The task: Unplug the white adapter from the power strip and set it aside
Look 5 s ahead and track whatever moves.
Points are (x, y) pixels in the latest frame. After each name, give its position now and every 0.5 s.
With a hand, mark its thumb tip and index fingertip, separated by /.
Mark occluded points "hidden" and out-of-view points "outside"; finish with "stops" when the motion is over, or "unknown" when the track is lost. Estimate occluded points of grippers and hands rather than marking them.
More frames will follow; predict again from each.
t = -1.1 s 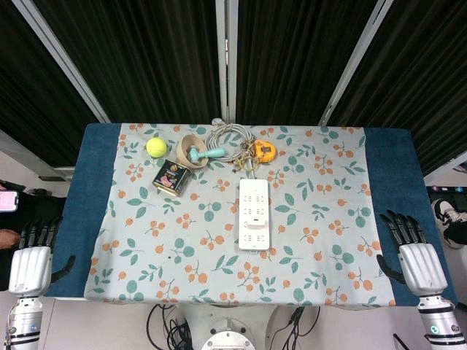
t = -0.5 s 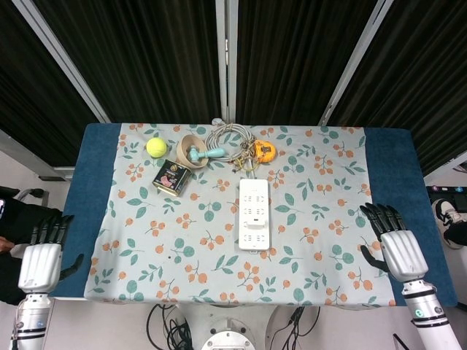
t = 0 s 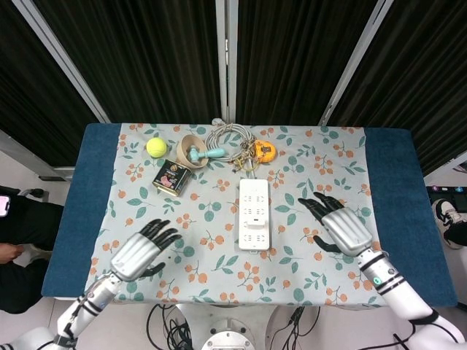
white adapter: (256, 221) (256, 221) (256, 221) (255, 221) (256, 221) (256, 220) (257, 219) (258, 218) (262, 215) (275, 208) (303, 203)
left robot hand: (164, 264)/(181, 236) (210, 271)/(237, 250) (231, 273)/(261, 253) (236, 273)/(265, 252) (237, 273)/(267, 252) (238, 272)/(268, 252) (240, 272)/(269, 251) (241, 273)/(268, 251) (239, 273)/(267, 251) (235, 269)/(263, 246) (209, 246)/(231, 218)
right robot hand: (314, 237)/(298, 199) (281, 233)/(260, 198) (269, 233)/(246, 200) (262, 231)/(240, 202) (258, 229)/(241, 207) (255, 228)/(246, 216) (254, 227)/(247, 218) (255, 227)/(248, 218) (261, 223)/(254, 214) (275, 214)/(270, 204) (305, 209)/(300, 193)

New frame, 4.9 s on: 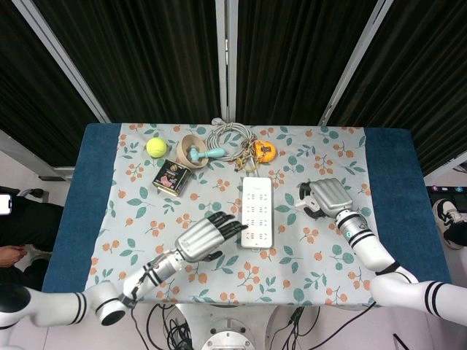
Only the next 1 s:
white adapter: (306, 203) (290, 200) (290, 198)
left robot hand: (222, 253)/(247, 227) (159, 220)/(166, 183) (78, 228)/(68, 188)
right robot hand: (305, 209)/(301, 198) (305, 206)/(293, 173) (357, 216)/(354, 178)

